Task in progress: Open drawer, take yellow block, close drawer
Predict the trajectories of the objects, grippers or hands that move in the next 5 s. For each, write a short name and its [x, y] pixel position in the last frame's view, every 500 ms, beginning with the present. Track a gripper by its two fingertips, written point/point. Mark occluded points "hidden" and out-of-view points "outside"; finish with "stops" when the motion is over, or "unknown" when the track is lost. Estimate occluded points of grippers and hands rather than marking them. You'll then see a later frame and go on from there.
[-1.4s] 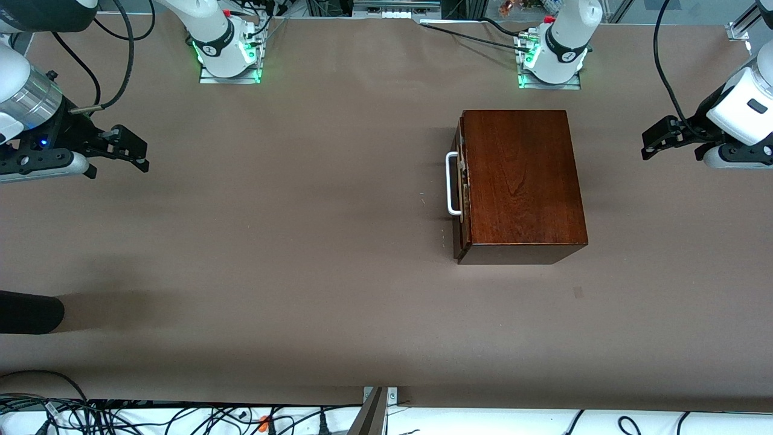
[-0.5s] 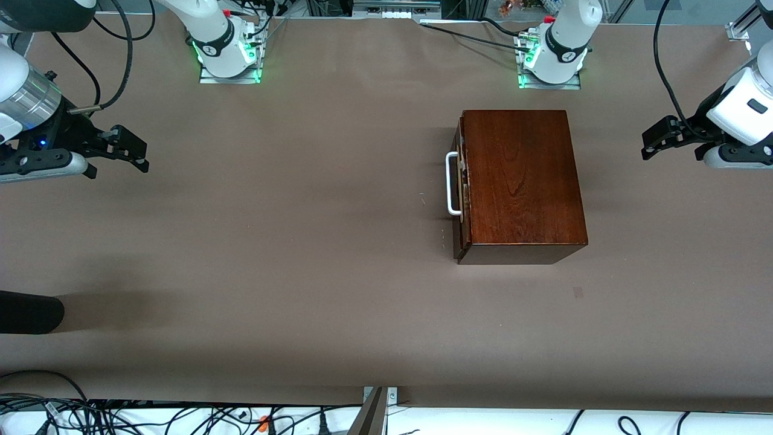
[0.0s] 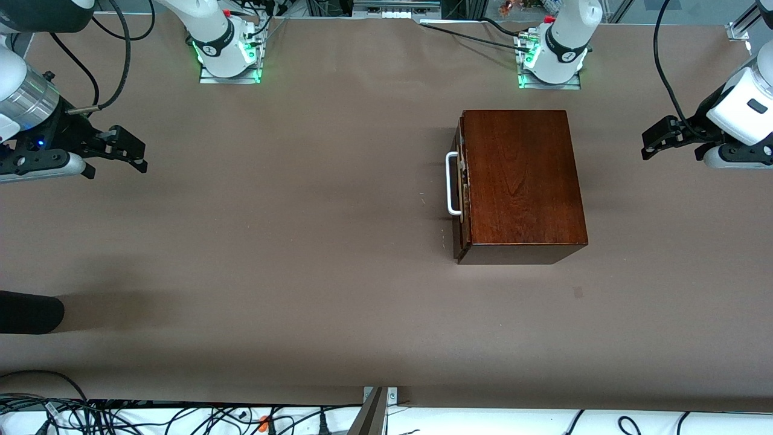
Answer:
wooden drawer with white handle: [513, 186] [513, 186] [513, 186] [513, 186] [513, 186] [513, 186] [513, 186] [513, 186] [509, 186] [499, 186] [487, 186]
robot's left gripper: [645, 155]/[695, 156] [637, 148]/[686, 150] [572, 136]/[617, 144] [472, 149]/[514, 158] [445, 166]/[484, 169] [420, 173]/[454, 172] [417, 179]/[451, 178] [420, 180]/[452, 180] [416, 179]/[448, 177] [401, 179]/[433, 178] [391, 178]/[424, 178]

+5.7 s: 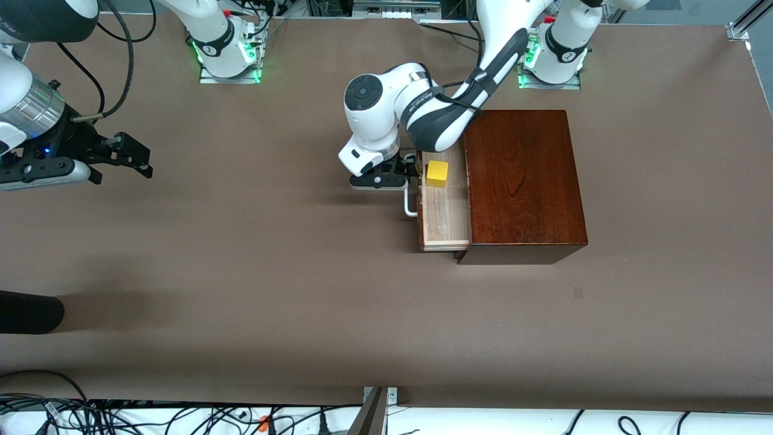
robot's left gripper: [374, 179]/[407, 179] [371, 180]/[405, 180] [379, 167]/[416, 166] [457, 168]/[502, 166] [540, 171]/[590, 174] [617, 168]/[667, 177] [646, 162]/[696, 168] stops
robot's right gripper: [102, 180]/[148, 174] [103, 180]/[150, 174] [103, 180]/[149, 174] [104, 180]/[150, 174] [105, 177]/[150, 172] [100, 172]/[146, 166] [92, 160]/[140, 155] stops

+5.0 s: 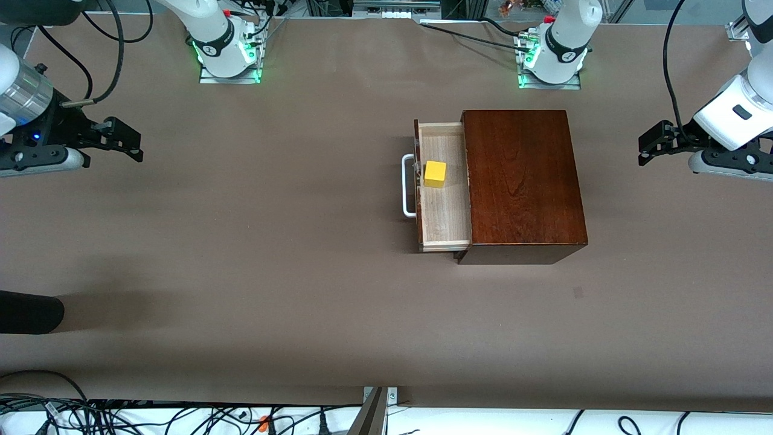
yellow block: [435, 174] [435, 174] [435, 174] [435, 174] [435, 174] [435, 174] [435, 174] [435, 174] [435, 175] [421, 182] [360, 197]
robot's right gripper: [91, 163]/[139, 158] [94, 166]/[142, 161] [139, 168]/[184, 158] [298, 150]/[331, 123] [403, 146]/[420, 117] [431, 167]/[438, 139] [432, 181]/[439, 152] [434, 191]/[439, 163] [435, 188]/[438, 171] [435, 183]/[440, 166] [423, 161]/[433, 142]

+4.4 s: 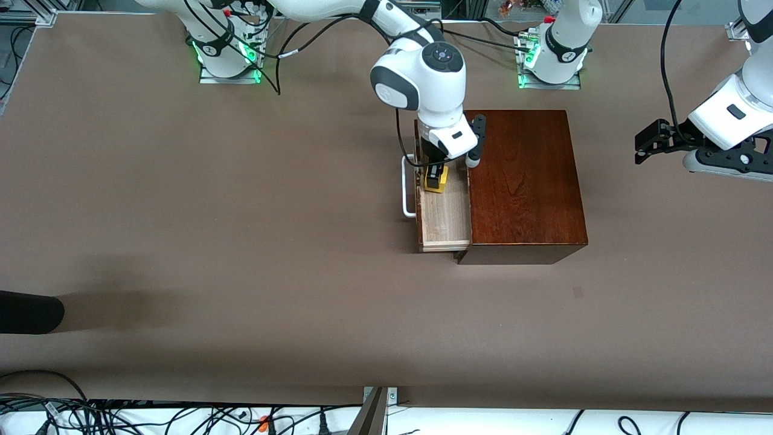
wooden drawer with white handle: [467, 186] [467, 186] [467, 186] [467, 186] [467, 186] [467, 186] [467, 186] [468, 186] [469, 186] [481, 186] [504, 186]
yellow block: [436, 178] [376, 193] [316, 209] [249, 222] [215, 235] [213, 232] [216, 226] stops
robot's left gripper: [638, 160]/[689, 167] [639, 159]/[690, 167] [632, 152]/[681, 160] [558, 140]/[600, 156] [462, 161]/[501, 175] [377, 158]/[413, 166] [371, 165]/[405, 174] [374, 160]/[393, 185] [394, 177]/[396, 208] [407, 179]/[407, 211] [435, 183]/[438, 215]
robot's right gripper: [435, 187]/[439, 170] [437, 162]/[445, 143] [337, 203]/[356, 183] [228, 232]/[251, 217] [193, 249]/[215, 240] [205, 235]/[224, 229] [204, 228]/[222, 224] [179, 233]/[213, 225] [123, 194]/[166, 187] [90, 155]/[139, 149] [87, 159]/[135, 154]

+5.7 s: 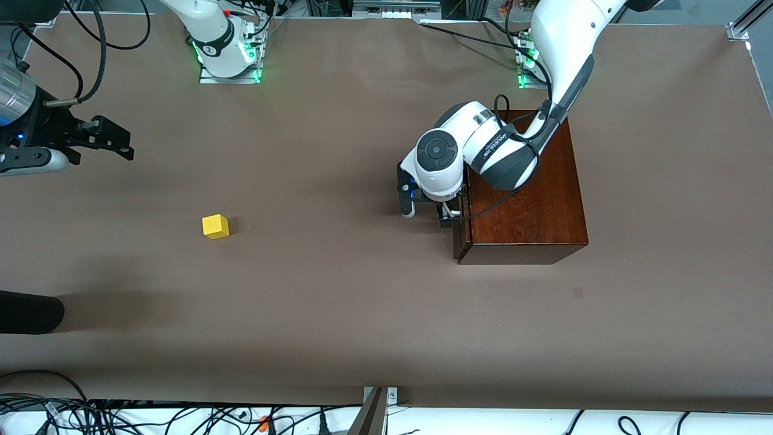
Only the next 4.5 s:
robot's left gripper: [442, 186]/[445, 219] [446, 188]/[450, 221] [470, 176]/[485, 213] [565, 165]/[597, 200] [590, 163]/[631, 191] [609, 168]/[655, 193] [613, 191]/[665, 200] [629, 178]/[681, 181] [630, 152]/[681, 155] [628, 158]/[678, 162]

